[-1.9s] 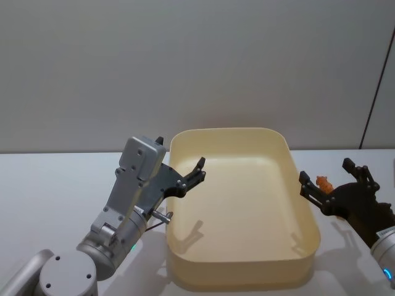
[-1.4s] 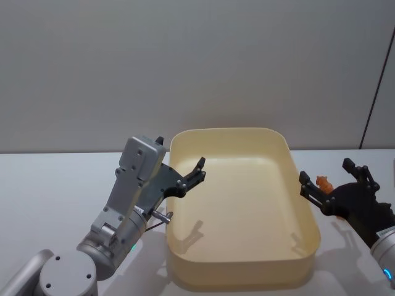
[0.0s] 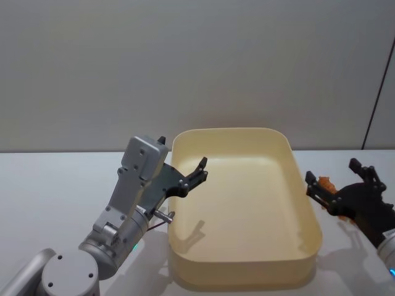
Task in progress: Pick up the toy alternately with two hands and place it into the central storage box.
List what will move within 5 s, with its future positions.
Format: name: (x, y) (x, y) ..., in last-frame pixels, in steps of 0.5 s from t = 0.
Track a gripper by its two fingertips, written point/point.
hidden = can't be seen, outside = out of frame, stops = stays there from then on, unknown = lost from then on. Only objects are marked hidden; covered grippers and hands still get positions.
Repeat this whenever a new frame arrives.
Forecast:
black panther toy: (389, 225) (389, 225) (389, 225) (389, 225) (389, 225) (388, 225) (390, 216) (389, 197) (368, 167) (332, 153) (281, 172)
robot's right gripper: (307, 173)/(349, 160) (345, 179)/(388, 167) (368, 206)/outside (387, 227)/outside (375, 231)/outside (377, 229)/outside (380, 227)/(393, 224) (387, 199)/outside (371, 164)/(385, 160) (325, 156)/(336, 151) (267, 173)/(278, 167)

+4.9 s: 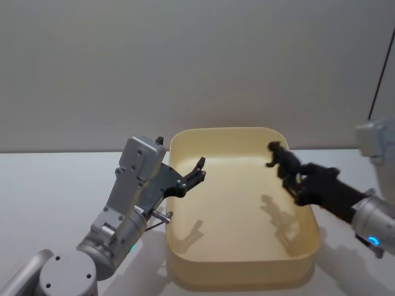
black panther toy: (286, 162) (260, 213) stops
orange tiger toy: (336, 199) (336, 199) (336, 199) (336, 199) (338, 199) (338, 199) (336, 198) (335, 197) (330, 174) (326, 151) (310, 136)
robot's right gripper: (277, 169)/(287, 163) (241, 183)/(262, 170) (244, 183)/(273, 165) (295, 186)/(326, 172) (333, 208)/(367, 196) (339, 213)/(373, 201) (326, 205)/(357, 193) (323, 198)/(342, 191) (327, 194)/(337, 190) (326, 161)/(337, 157) (301, 136)/(311, 132)

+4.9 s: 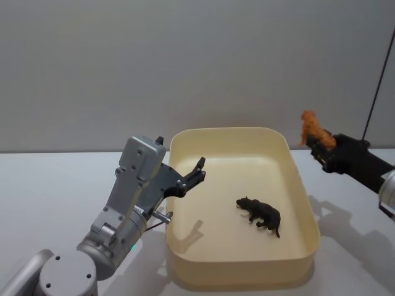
orange tiger toy: (317, 133) (282, 152) (274, 196) stops
robot's left gripper: (158, 140)/(198, 159) (158, 140)/(198, 159) (158, 140)/(198, 159) (158, 140)/(198, 159) (158, 140)/(198, 159) (144, 144)/(185, 162) (110, 167)/(151, 180) (108, 182)/(146, 197) (105, 184)/(141, 197) (108, 190)/(143, 200) (116, 194)/(139, 201)
robot's right gripper: (310, 136)/(320, 132) (272, 156)/(281, 151) (243, 182)/(262, 171) (254, 163)/(282, 147) (294, 136)/(324, 124) (309, 129)/(341, 119) (314, 127)/(346, 117) stops

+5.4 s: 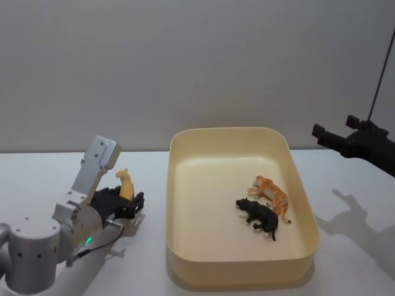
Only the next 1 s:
yellow lioness toy: (127, 191) (137, 164) (166, 148)
robot's left gripper: (119, 191)/(137, 197) (129, 163)/(145, 170) (160, 146)/(175, 156)

